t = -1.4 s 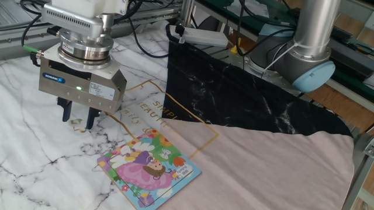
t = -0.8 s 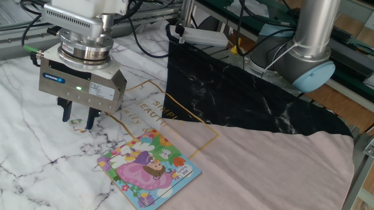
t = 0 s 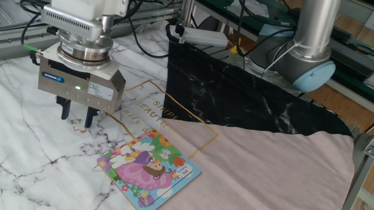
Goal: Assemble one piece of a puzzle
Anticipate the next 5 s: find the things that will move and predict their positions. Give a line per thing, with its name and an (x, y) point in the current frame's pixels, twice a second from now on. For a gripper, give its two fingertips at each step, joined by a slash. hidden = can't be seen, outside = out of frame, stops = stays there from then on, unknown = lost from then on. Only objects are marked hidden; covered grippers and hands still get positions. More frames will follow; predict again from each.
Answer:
gripper: (86, 122)/(66, 115) (85, 121)/(65, 114) (85, 121)/(64, 114) (85, 121)/(65, 113) (85, 121)/(65, 114) (86, 120)/(65, 113) (87, 119)/(66, 112) (87, 119)/(67, 112) (96, 118)/(75, 111) (91, 119)/(70, 113) (87, 119)/(65, 115)

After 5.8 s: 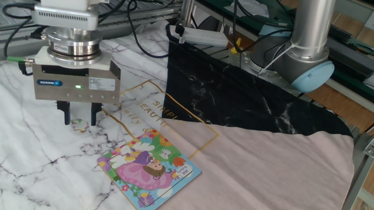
gripper: (91, 121)/(68, 120) (94, 120)/(72, 120) (93, 119)/(71, 120) (101, 114)/(71, 116) (102, 111)/(80, 112) (97, 107)/(75, 108) (96, 109)/(74, 111) (94, 112)/(71, 114) (89, 115)/(67, 118) (90, 120)/(68, 123) (90, 121)/(67, 123)

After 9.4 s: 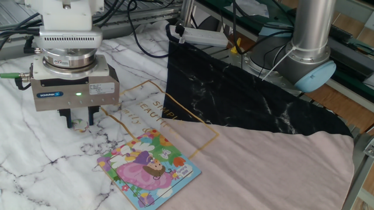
gripper: (86, 121)/(75, 122) (86, 121)/(74, 122) (91, 119)/(69, 122) (91, 119)/(68, 122) (91, 120)/(69, 123) (85, 121)/(73, 123) (85, 120)/(73, 122) (90, 119)/(67, 122) stops

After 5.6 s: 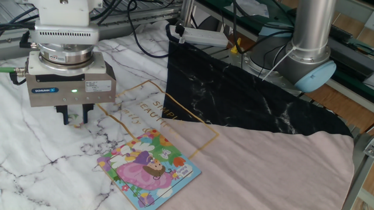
small puzzle piece: (75, 120) (81, 119) (91, 127) (104, 141) (110, 145) (117, 150) (116, 148) (113, 145) (112, 142) (112, 138) (113, 137)
gripper: (81, 118)/(70, 119) (86, 116)/(74, 117) (98, 126)/(86, 127) (109, 138)/(96, 139) (117, 147)/(104, 147) (124, 150)/(111, 151) (120, 147)/(110, 147) (119, 143)/(107, 143) (113, 140)/(110, 140) (113, 136)/(109, 137) (112, 132)/(109, 132)

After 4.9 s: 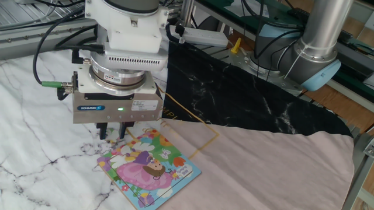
small puzzle piece: (113, 135) (114, 144) (118, 155) (120, 160) (122, 162) (120, 162) (119, 162) (119, 162) (118, 162) (120, 161) (122, 159)
gripper: (112, 132)/(109, 133) (112, 139)/(109, 139) (118, 151)/(114, 152) (121, 158)/(117, 158) (122, 159)/(118, 159) (121, 160)/(117, 161) (120, 160)/(116, 161) (119, 161)/(115, 161) (119, 161)/(115, 161) (123, 159)/(119, 160) (125, 157)/(122, 158)

